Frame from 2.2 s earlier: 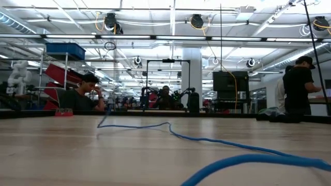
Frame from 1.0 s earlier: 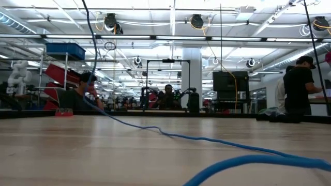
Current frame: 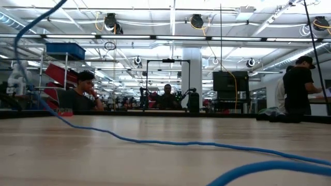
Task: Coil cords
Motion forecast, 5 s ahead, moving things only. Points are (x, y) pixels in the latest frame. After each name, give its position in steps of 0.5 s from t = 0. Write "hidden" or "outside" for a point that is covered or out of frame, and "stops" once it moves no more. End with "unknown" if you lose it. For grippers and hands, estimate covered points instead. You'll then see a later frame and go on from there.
blue cord: (178, 128) (181, 129) (196, 138) (211, 146) (209, 150) (184, 146) (187, 149) (186, 138) (185, 133) (186, 142) (181, 134)

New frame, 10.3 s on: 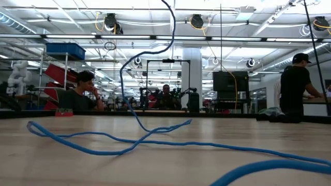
blue cord: (179, 132) (179, 133) (176, 136) (168, 140) (176, 136) (168, 137) (163, 144) (155, 141) (155, 139) (162, 141) (167, 134)

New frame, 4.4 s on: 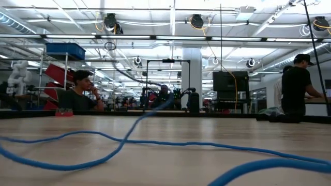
blue cord: (160, 143) (167, 135) (168, 129) (166, 140) (167, 145) (166, 143) (164, 140) (164, 138) (165, 140) (165, 138) (160, 138)

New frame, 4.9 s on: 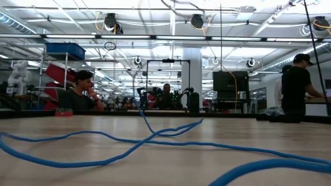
blue cord: (162, 137) (149, 138) (148, 138) (162, 137) (167, 144) (164, 128) (153, 119) (136, 113) (125, 111) (139, 117) (143, 102)

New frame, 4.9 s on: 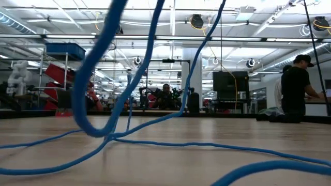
blue cord: (143, 102) (143, 102) (148, 107) (160, 115) (161, 118) (157, 117) (163, 121) (174, 118) (185, 112) (181, 115) (167, 117)

